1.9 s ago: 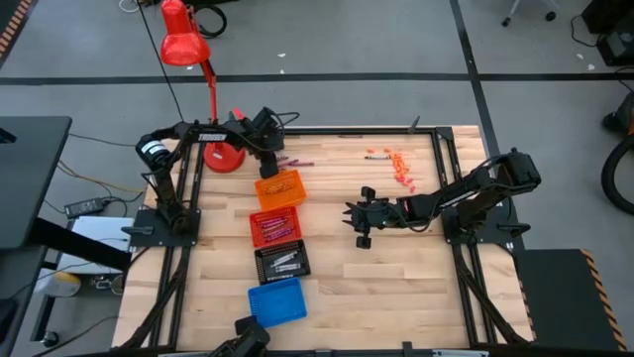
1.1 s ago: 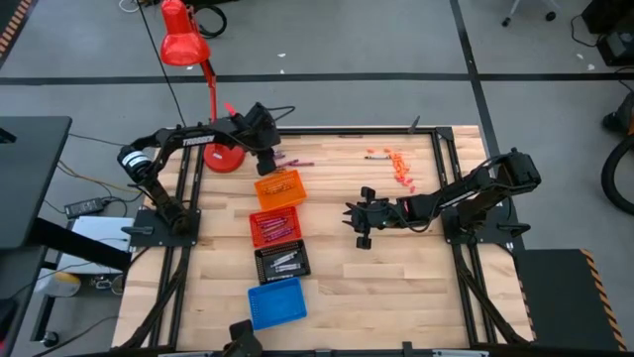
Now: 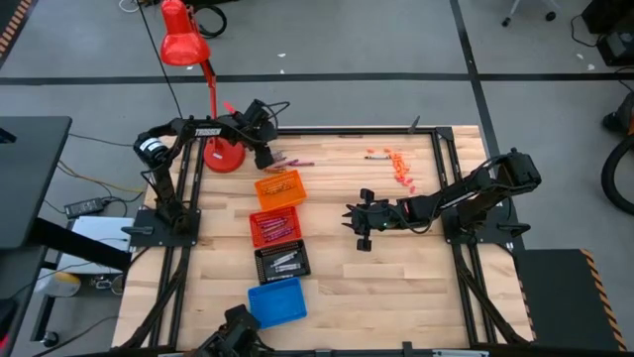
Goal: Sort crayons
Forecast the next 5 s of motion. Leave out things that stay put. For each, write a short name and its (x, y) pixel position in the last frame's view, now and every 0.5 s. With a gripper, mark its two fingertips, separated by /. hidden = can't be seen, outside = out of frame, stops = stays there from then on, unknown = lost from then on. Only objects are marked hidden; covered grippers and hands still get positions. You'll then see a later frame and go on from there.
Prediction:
gray crayon: (274, 156) (272, 156) (272, 156) (270, 157) (268, 156) hidden hidden (301, 209) (312, 214) (316, 215) (318, 214)
robot's left gripper: (267, 146)/(270, 154) (263, 145)/(267, 152) (268, 151)/(271, 158) (266, 154)/(268, 157) (266, 153)/(266, 155) (270, 155)/(271, 156) (289, 184)/(289, 185) (294, 207)/(293, 208) (313, 214)/(313, 216) (323, 213)/(323, 215) (329, 213)/(329, 215)
robot's right gripper: (342, 224)/(343, 217) (342, 223)/(343, 216) (341, 224)/(342, 217) (341, 224)/(341, 217) (341, 224)/(341, 217) (340, 224)/(341, 217) (333, 222)/(334, 215) (331, 225)/(331, 217) (326, 221)/(327, 209) (325, 219)/(326, 205) (325, 214)/(325, 207)

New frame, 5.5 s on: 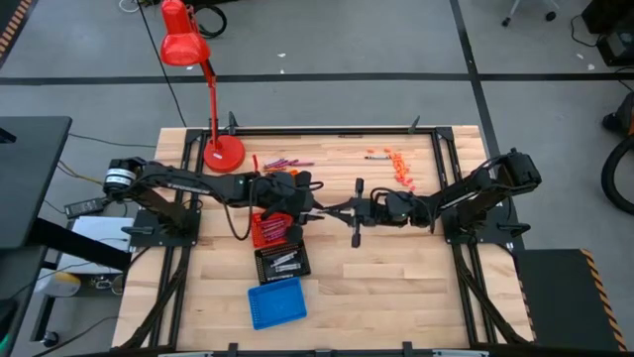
gray crayon: (319, 213) (304, 234) (287, 251) (280, 258) stops
robot's left gripper: (325, 210)/(324, 218) (302, 217)/(301, 227) (284, 230)/(284, 240) (267, 230)/(267, 240) (268, 227)/(268, 237) (277, 222)/(278, 232) (279, 203)/(280, 212) (282, 190)/(283, 198) (276, 187)/(277, 196) (274, 184)/(276, 193) (272, 180)/(274, 189)
robot's right gripper: (325, 211)/(325, 209) (316, 232)/(316, 230) (292, 255)/(291, 252) (275, 265)/(274, 262) (280, 263)/(278, 256) (295, 235)/(294, 226) (318, 194)/(319, 187) (320, 177)/(321, 171) (314, 168)/(315, 162) (346, 163)/(347, 157) (371, 159)/(372, 153)

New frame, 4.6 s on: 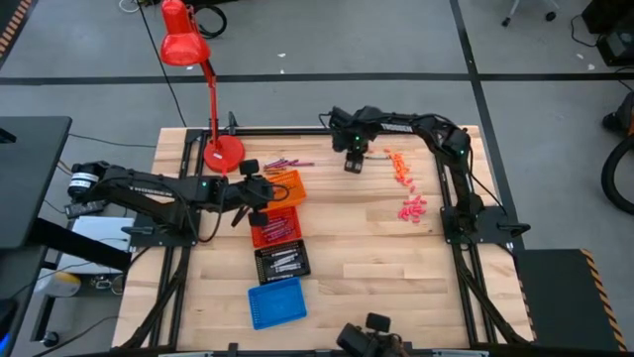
black crayon with gray wrapper: (377, 157) (377, 157) (377, 157) (364, 159) (351, 162) (323, 178) (295, 193) (286, 194) hidden hidden hidden
robot's left gripper: (274, 183)/(275, 192) (272, 180)/(274, 189) (272, 180)/(274, 189) (272, 181)/(274, 189) (272, 181)/(274, 189) (290, 194)/(291, 203) (293, 191)/(295, 199) (296, 191)/(297, 200) (298, 193)/(298, 196) (296, 196)/(296, 199) (281, 238)/(281, 241)
robot's right gripper: (352, 162)/(354, 156) (376, 159)/(377, 153) (378, 165)/(379, 159) (377, 165)/(377, 164) (371, 162)/(371, 161) (322, 182)/(322, 180) (293, 197)/(293, 195) (287, 196)/(287, 195) (286, 196)/(286, 194) (298, 199)/(297, 190) (324, 201)/(324, 192)

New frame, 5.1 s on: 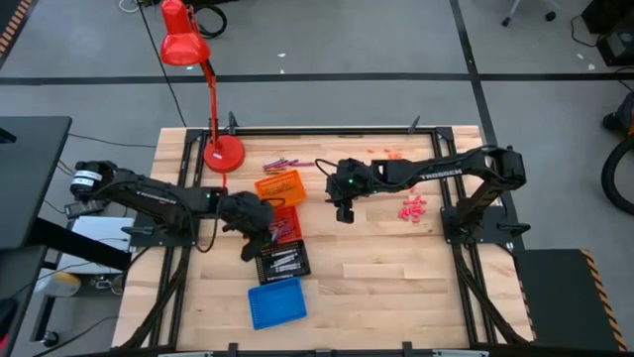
robot's left gripper: (279, 245)/(278, 247) (278, 257)/(279, 259) (277, 264)/(277, 266) (274, 260)/(275, 267) (288, 210)/(288, 218) (284, 170)/(285, 177) (277, 151)/(279, 157) (272, 156)/(274, 162) stops
robot's right gripper: (326, 201)/(326, 193) (326, 206)/(327, 197) (327, 211)/(327, 202) (326, 210)/(326, 202) (330, 207)/(330, 199) (335, 214)/(335, 206) (334, 219)/(334, 210) stops

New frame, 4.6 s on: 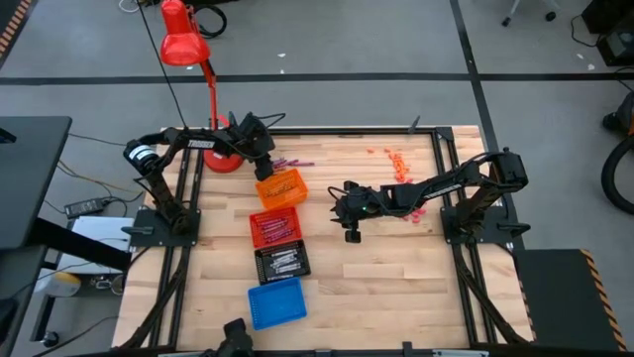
purple crayon: (274, 163) (274, 161) (273, 159) hidden hidden hidden hidden (278, 236) stops
robot's left gripper: (270, 157)/(272, 162) (270, 159)/(271, 160) (271, 157)/(272, 158) (274, 155)/(275, 156) (287, 172)/(288, 174) (283, 234)/(283, 236) (277, 257)/(278, 259) (287, 231)/(288, 241) (289, 164)/(292, 173) (273, 153)/(276, 160) (272, 157)/(275, 164)

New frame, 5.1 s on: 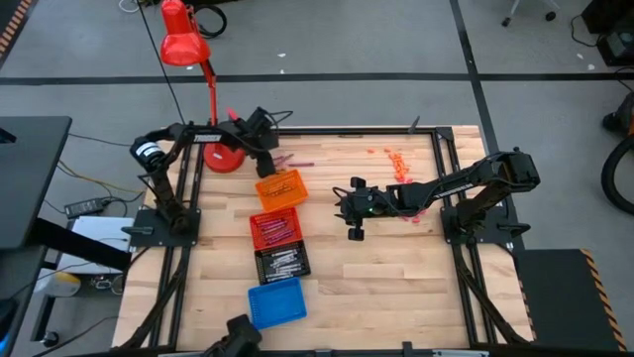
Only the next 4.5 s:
magenta crayon: (273, 161) (271, 154) (270, 151) (269, 151) hidden hidden hidden hidden hidden (274, 227)
pink crayon: (283, 160) (273, 157) (269, 156) (273, 157) (277, 160) stops
robot's left gripper: (270, 154)/(272, 161) (263, 150)/(266, 157) (264, 155)/(265, 157) (262, 155)/(263, 156) (269, 153)/(270, 155) (277, 201)/(278, 203) (273, 226)/(273, 228) (272, 225)/(273, 231) (281, 188)/(283, 196) (277, 150)/(281, 157)

